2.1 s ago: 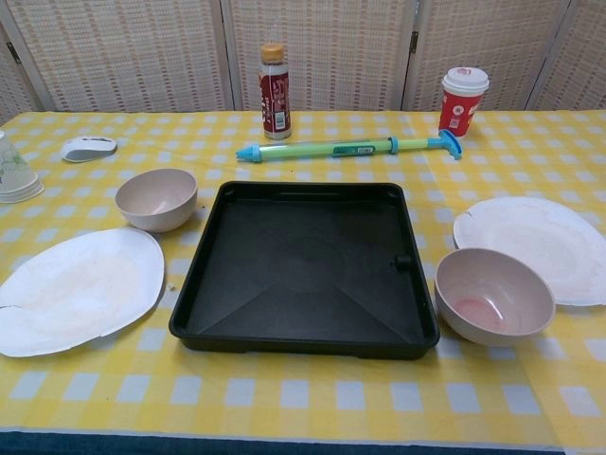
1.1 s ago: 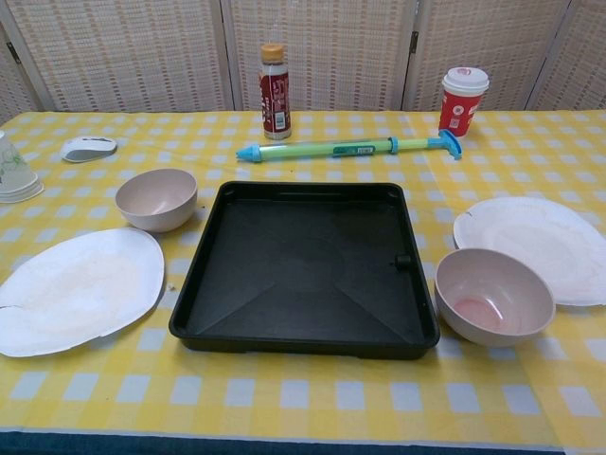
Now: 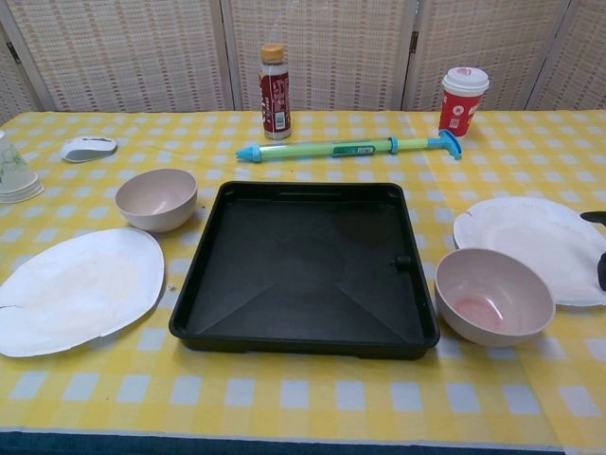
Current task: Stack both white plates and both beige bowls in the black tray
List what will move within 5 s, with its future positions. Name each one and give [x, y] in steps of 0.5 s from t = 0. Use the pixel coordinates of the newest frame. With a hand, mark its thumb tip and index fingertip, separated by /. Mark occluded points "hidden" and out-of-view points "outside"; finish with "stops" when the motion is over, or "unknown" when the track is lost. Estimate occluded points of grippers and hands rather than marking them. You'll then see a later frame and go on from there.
white paper plate: [541, 251] [541, 251] [531, 244] [531, 235] [529, 230] [529, 175] [444, 166] [342, 211] [311, 239] [311, 253] [311, 258]
right robot hand: [604, 315]/[604, 288] [595, 304]/[579, 280] [590, 291]/[596, 282] [597, 274]/[604, 266] [593, 265]/[604, 261] [601, 209]/[604, 205] [518, 194]/[535, 189] [404, 228]/[415, 222] [374, 259]/[356, 217] [387, 274]/[328, 172] [401, 270]/[339, 161]

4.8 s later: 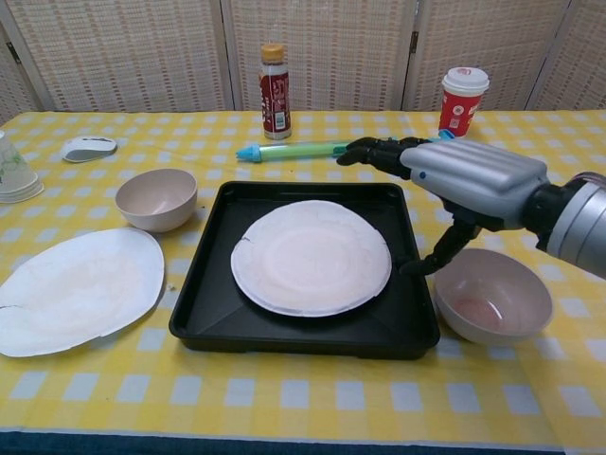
white paper plate: [76, 292] [76, 292] [76, 292] [76, 292] [76, 292] [76, 292] [77, 289] [78, 288] [77, 283] [69, 270] [40, 249]
left robot hand: outside outside outside outside outside [38, 366]/[51, 328] [52, 359]/[61, 329] [60, 358]/[71, 325] [63, 337]/[71, 314] [50, 312]/[46, 306] [13, 283]/[9, 281]

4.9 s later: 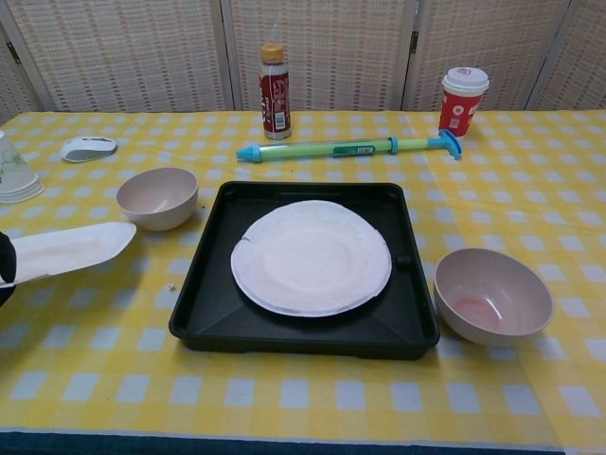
white paper plate: [40, 256] [40, 222] [117, 232] [216, 242] [278, 233] [303, 229] [310, 244] [311, 253] stops
left robot hand: [13, 283]/[9, 281] outside [114, 285]/[113, 276] [181, 288]/[181, 275] [253, 270]/[253, 260] [288, 261]/[288, 253] [298, 287]/[317, 242] [269, 294]/[300, 220] [189, 233]/[208, 193] [140, 200]/[150, 187] [133, 211]/[144, 195]

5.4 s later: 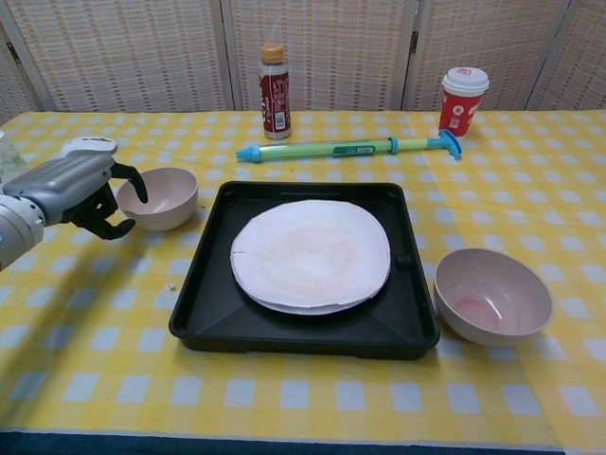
plain beige bowl: [158, 199] [158, 199] [172, 189] [203, 183] [277, 210] [307, 234] [302, 233] stops
left robot hand: [133, 222]/[145, 201] [136, 224]/[139, 210] [149, 214]/[151, 201] [178, 209]/[180, 196] [247, 238]/[251, 225] [280, 261]/[291, 230] [268, 261]/[301, 168] [228, 249]/[262, 139] outside outside outside

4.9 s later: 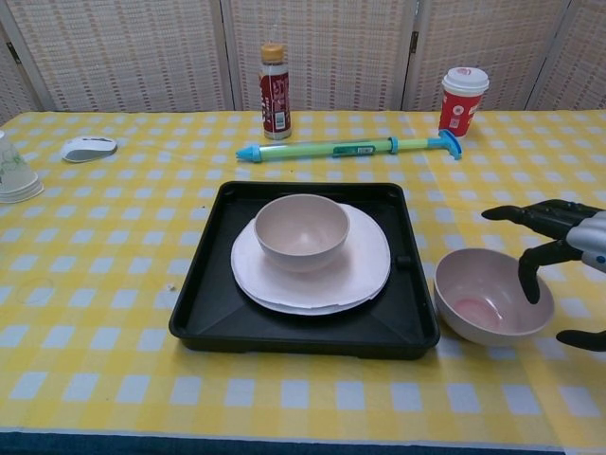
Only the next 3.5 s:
beige bowl with pink stain: [493, 297] [485, 287] [495, 246] [404, 193] [325, 193] [298, 209] [300, 227] [300, 227]
right robot hand: [558, 337]/[534, 301] [523, 327]/[514, 316] [541, 277]/[532, 263] [448, 218]/[440, 203] [363, 215]/[355, 202] [332, 229]/[325, 215] [349, 240]/[325, 222] [497, 209]/[456, 106]

